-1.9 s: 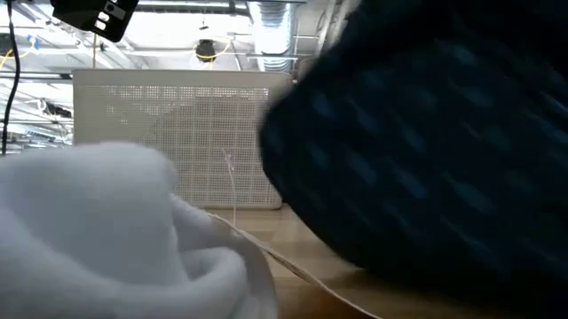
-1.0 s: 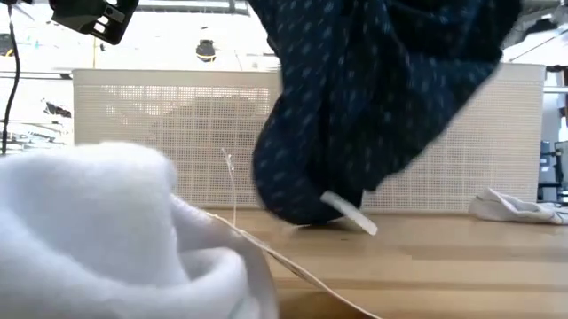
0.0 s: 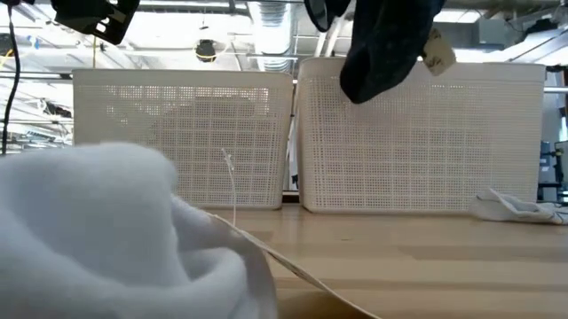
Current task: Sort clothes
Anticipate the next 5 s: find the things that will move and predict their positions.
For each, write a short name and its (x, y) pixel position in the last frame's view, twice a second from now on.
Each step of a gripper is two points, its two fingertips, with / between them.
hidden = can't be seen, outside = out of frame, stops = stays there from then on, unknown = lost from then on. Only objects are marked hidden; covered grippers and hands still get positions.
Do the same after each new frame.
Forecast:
navy patterned garment: (389, 31) (401, 34) (413, 37) (401, 28) (262, 40) (261, 55) (260, 70) (258, 80) stops
robot's left gripper: (104, 6)/outside (104, 6)/outside (104, 6)/outside (107, 2)/outside outside (126, 11)/outside (146, 37)/(90, 20) (151, 36)/(100, 16) (148, 45)/(97, 25) (149, 44)/(98, 24) (152, 45)/(103, 26)
robot's right gripper: outside outside outside outside outside outside outside (329, 67)/(337, 74) (334, 123)/(341, 129) (341, 161)/(343, 163) (328, 39)/(328, 39)

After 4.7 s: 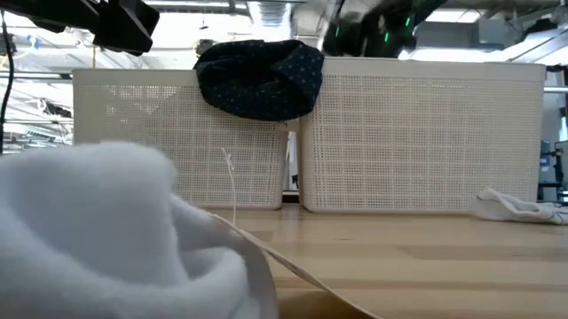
navy patterned garment: (258, 80) (258, 80) (258, 80) (258, 80) (258, 80) (258, 80) (257, 80) (257, 80) (255, 82) (253, 83) (244, 65)
pink garment: hidden hidden (345, 51) (336, 42) (340, 39) (319, 33) (255, 27) (208, 30) (205, 35) (202, 40) (144, 53)
robot's left gripper: (149, 44)/(98, 24) (166, 43)/(124, 25) outside outside outside outside outside outside (207, 34)/(206, 38) (200, 15)/(197, 15) outside
robot's right gripper: (339, 144)/(339, 145) outside outside outside outside outside outside outside (280, 57)/(282, 67) (274, 67)/(274, 68) (257, 24)/(257, 24)

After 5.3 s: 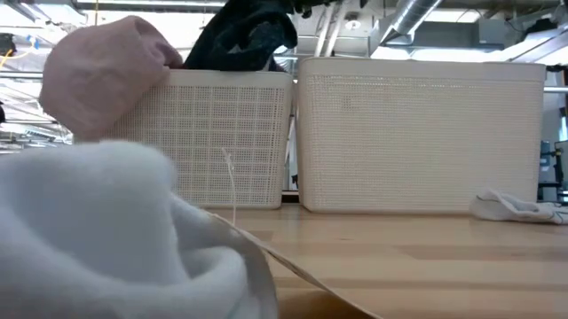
navy patterned garment: (238, 51) (233, 94) (233, 94) (233, 94) (233, 94) hidden hidden hidden hidden hidden hidden
pink garment: (108, 76) (112, 83) (129, 78) (146, 73) (160, 69) (164, 70) (168, 71) stops
robot's left gripper: outside (152, 41)/(139, 36) (154, 59)/(143, 58) (173, 69)/(173, 69) (208, 75)/(208, 75) (205, 140)/(205, 140) (205, 101)/(205, 103) (181, 6)/outside (147, 8)/outside outside outside
robot's right gripper: outside (229, 75)/(232, 76) (231, 68)/(242, 78) outside outside outside outside outside/(377, 22) (476, 65)/(458, 76) (566, 151)/(543, 142) (540, 224)/(539, 210)

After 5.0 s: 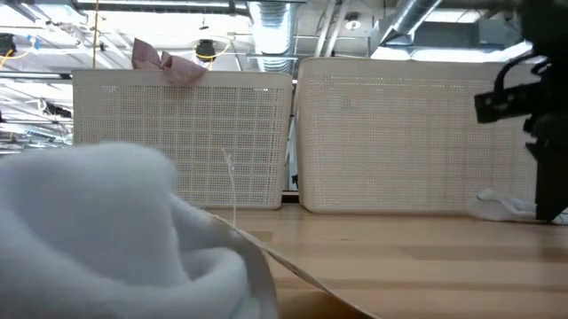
white sock with dark tip: (522, 208) (515, 207) (395, 71) (391, 46) (391, 35) (397, 43) hidden hidden hidden hidden hidden
robot's left gripper: outside outside (120, 4)/outside (104, 21)/outside outside outside outside outside outside outside outside
robot's right gripper: (540, 224)/(539, 210) (526, 226)/(527, 226) (410, 43)/(410, 43) outside (397, 26)/(397, 26) (401, 33)/(403, 33) (397, 31)/(407, 35) outside outside outside outside/(100, 137)

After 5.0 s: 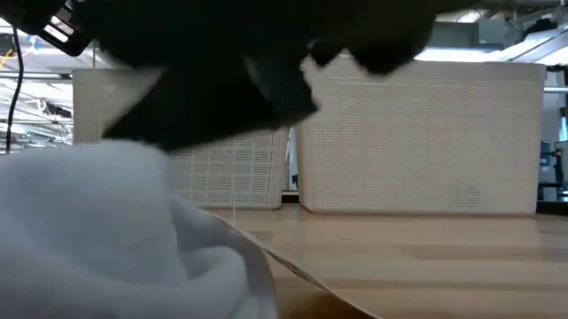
white sock with teal stitching: (120, 241) (133, 276) (146, 264) (195, 19) hidden hidden hidden (409, 50) (412, 58) hidden hidden
robot's left gripper: outside (46, 4)/outside (52, 19)/outside (61, 22)/outside (74, 24)/outside (81, 23)/outside (109, 26)/outside (123, 25)/outside (128, 12)/outside (131, 12)/outside (132, 6)/outside
robot's right gripper: outside/(100, 137) outside/(69, 313) (120, 297)/(120, 296) outside outside outside (382, 0)/(382, 0) (395, 49)/(395, 49) (398, 60)/(398, 60) (396, 65)/(401, 62) (393, 57)/(402, 55)

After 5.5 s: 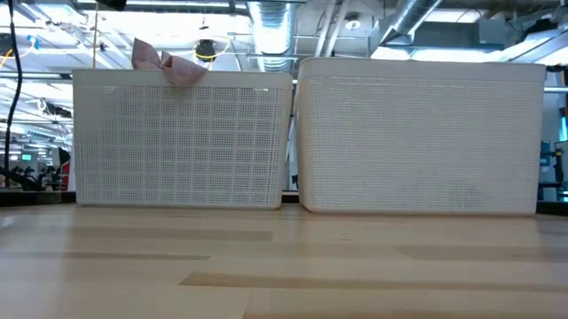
white perforated basket: (420, 136) (420, 136) (420, 136) (420, 136) (420, 136) (411, 139) (401, 140) (399, 135) (401, 136) (405, 143) (405, 143)
robot's left gripper: outside outside (116, 7)/outside (98, 26)/(73, 13) (94, 61)/(68, 49) (96, 56)/(71, 48) (87, 53)/(51, 39) (125, 79)/(99, 71) (139, 105)/(118, 101) (142, 96)/(122, 91) (144, 101)/(125, 97)
robot's right gripper: outside outside outside outside (454, 56)/(445, 66) (428, 78)/(420, 88) (391, 85)/(378, 94) (358, 118)/(350, 123) (367, 81)/(359, 87) (426, 54)/(412, 61) (435, 66)/(422, 72)

